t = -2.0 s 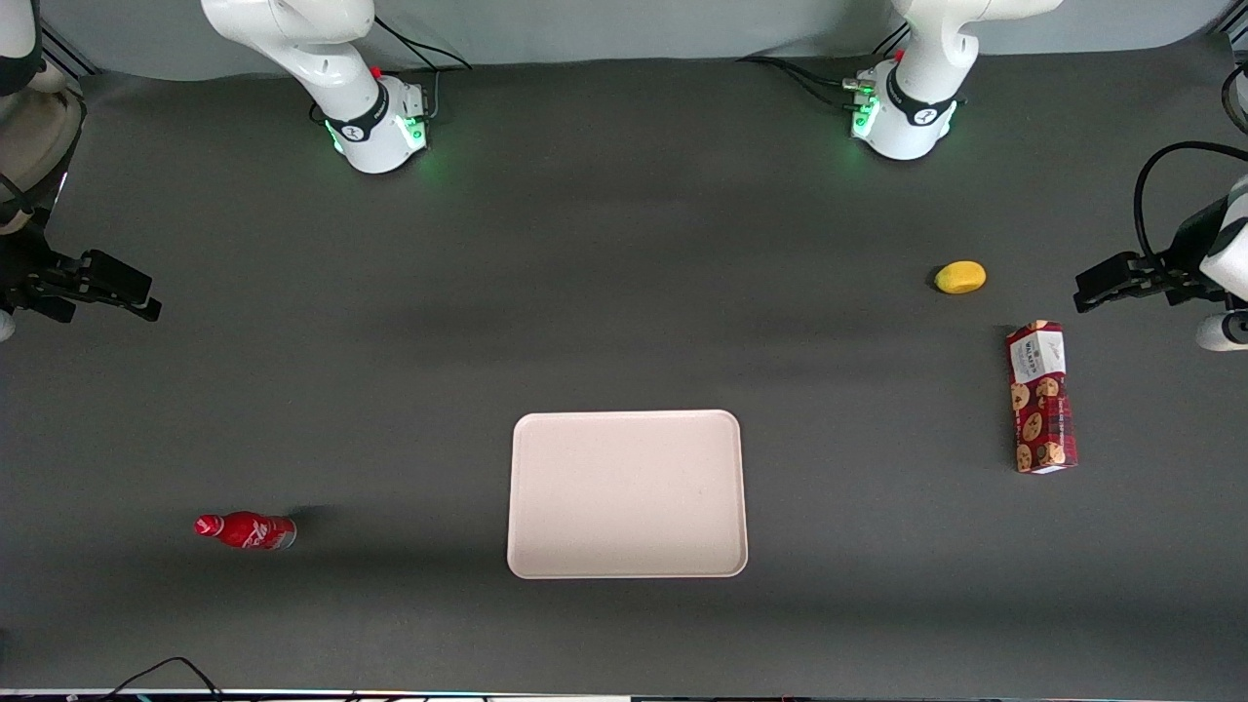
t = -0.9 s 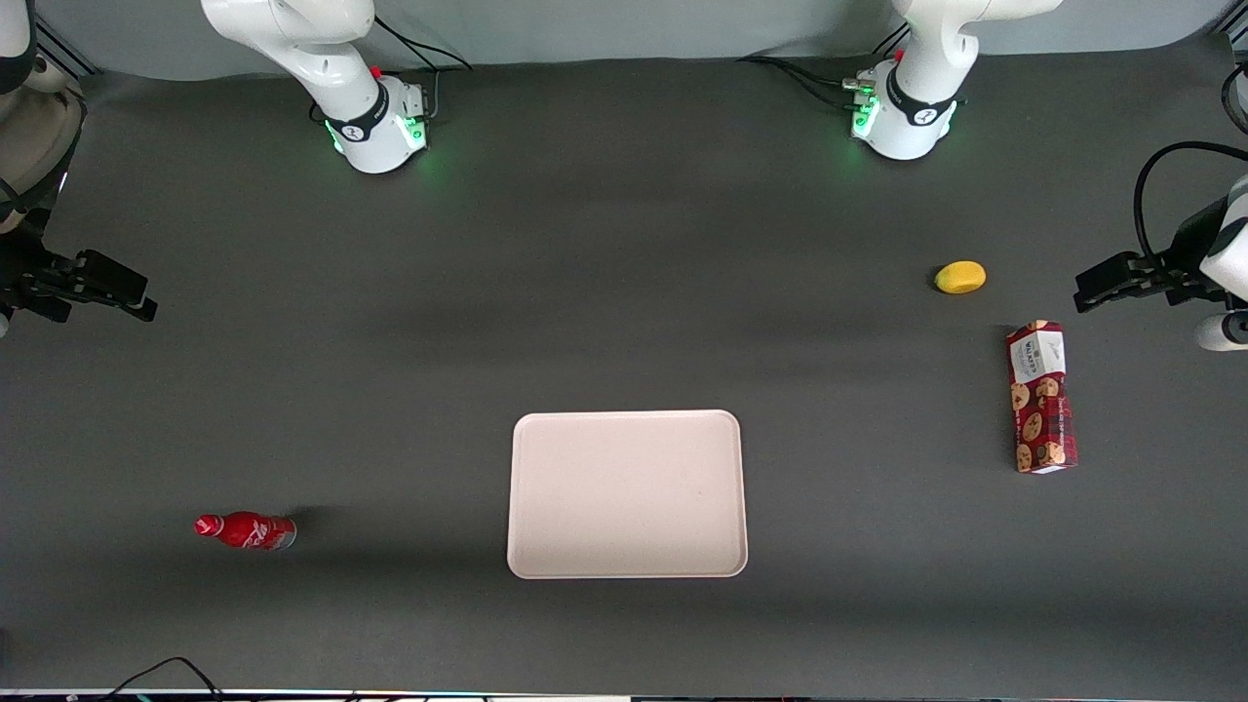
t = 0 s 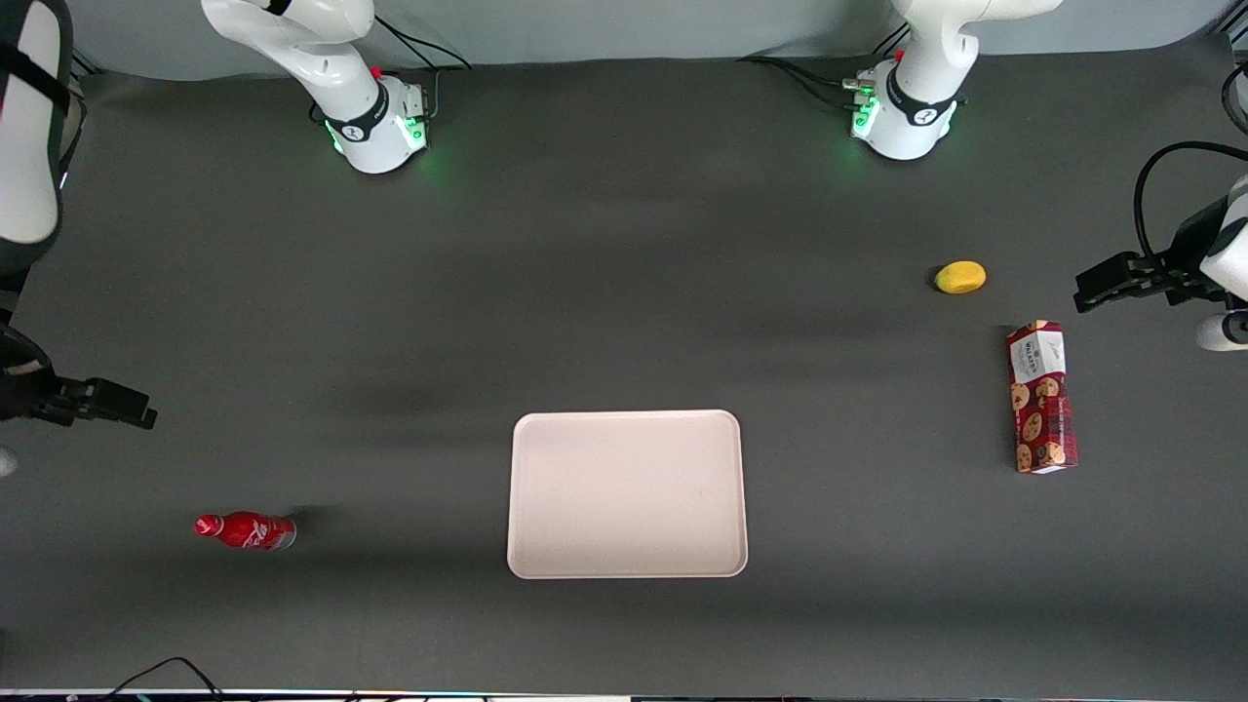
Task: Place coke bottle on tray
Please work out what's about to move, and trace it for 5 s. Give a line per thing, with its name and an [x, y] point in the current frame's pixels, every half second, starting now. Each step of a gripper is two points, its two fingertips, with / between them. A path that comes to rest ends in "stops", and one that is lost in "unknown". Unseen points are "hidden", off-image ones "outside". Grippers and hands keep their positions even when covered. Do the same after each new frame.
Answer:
red coke bottle: [248, 530] [248, 530] [248, 530] [248, 530] [248, 530] [248, 530] [248, 530] [248, 530] [244, 536] [164, 484] [224, 447]
gripper: [80, 420]/[153, 423] [124, 477]/[191, 481] [142, 499]/[207, 503] [172, 513]/[231, 518] [183, 525]/[241, 530] [191, 529]/[247, 534] [193, 528]/[247, 533] [216, 532]/[237, 534] [211, 536]/[232, 538] [118, 486]/[143, 491] [122, 429]/[149, 432]

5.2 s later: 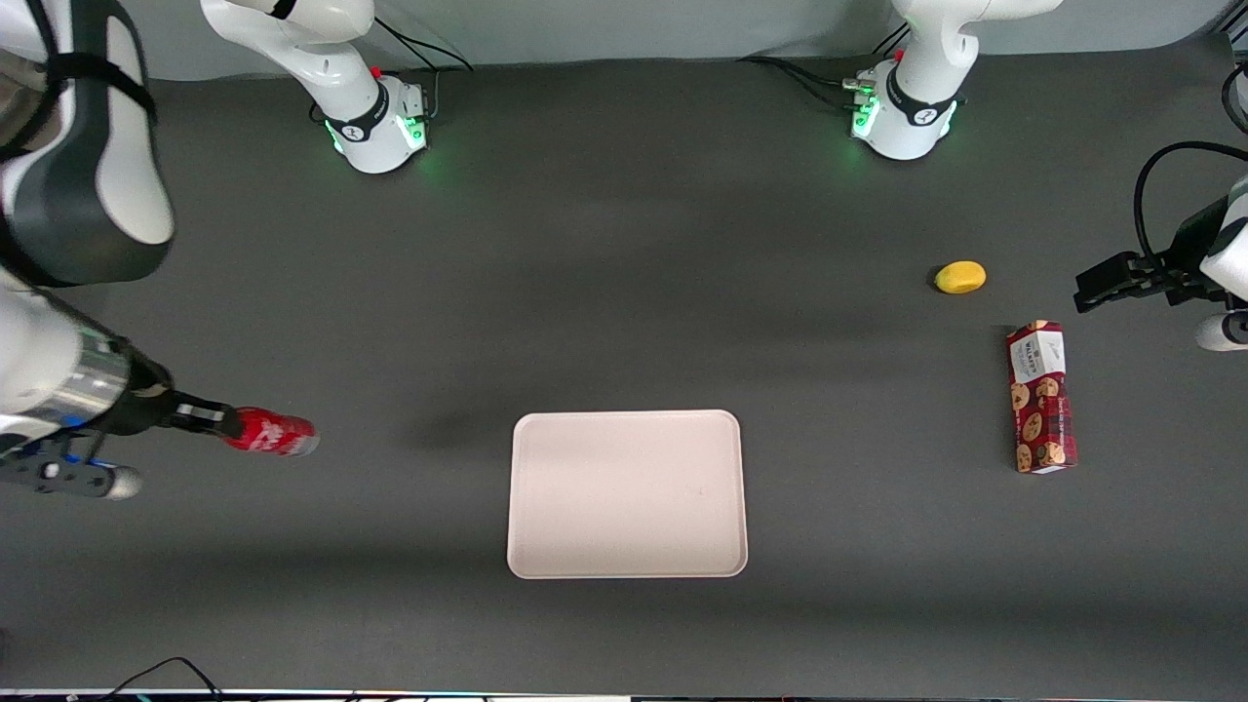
red coke bottle: [261, 431] [410, 443] [464, 457] [512, 469] [536, 477] stops
gripper: [217, 427]/[241, 432] [373, 434]/[394, 444] [462, 454]/[479, 467] [503, 460]/[519, 474] [512, 460]/[528, 474] [507, 462]/[525, 478] [493, 451]/[535, 488] [471, 449]/[515, 488] [322, 426]/[387, 447] [162, 342]/[233, 344] [151, 280]/[221, 281]

